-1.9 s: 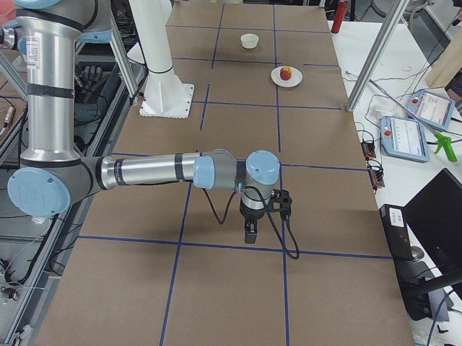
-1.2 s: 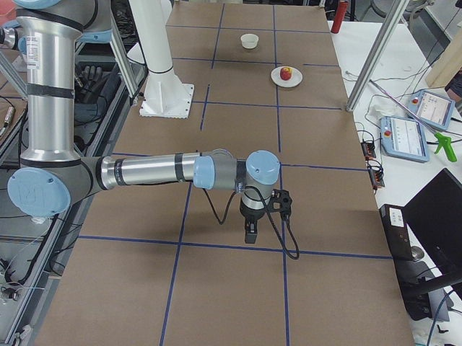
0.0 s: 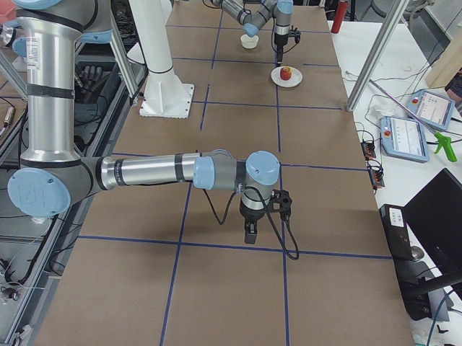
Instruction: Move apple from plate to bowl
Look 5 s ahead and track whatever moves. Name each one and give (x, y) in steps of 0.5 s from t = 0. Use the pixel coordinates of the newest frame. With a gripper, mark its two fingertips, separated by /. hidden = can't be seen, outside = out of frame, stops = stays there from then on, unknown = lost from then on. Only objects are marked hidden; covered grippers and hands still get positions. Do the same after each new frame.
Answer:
red and yellow apple: (286, 74) (286, 74) (286, 74) (286, 74) (282, 66) (274, 50) (265, 34) (258, 31) (252, 29) (251, 32) (250, 35)
robot's left gripper: (275, 62)/(275, 70) (283, 68)/(283, 76) (284, 69)/(284, 78) (282, 72)/(282, 81) (284, 74)/(284, 80) (286, 57)/(285, 63) (264, 38)/(262, 43) (248, 29)/(245, 35) (250, 34)/(248, 39) (250, 36)/(248, 41) (249, 38)/(246, 43)

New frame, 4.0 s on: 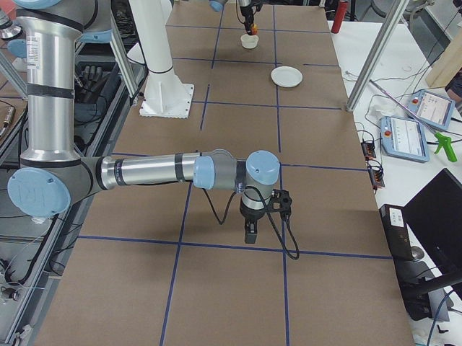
red and yellow apple: (252, 29) (251, 32) (250, 35) (250, 37) stops
robot's left gripper: (250, 33)/(248, 39) (250, 36)/(248, 41) (249, 37)/(246, 43) (247, 40)/(245, 45) (247, 39)/(244, 45) (244, 35)/(241, 40) (252, 3)/(248, 10) outside outside outside outside

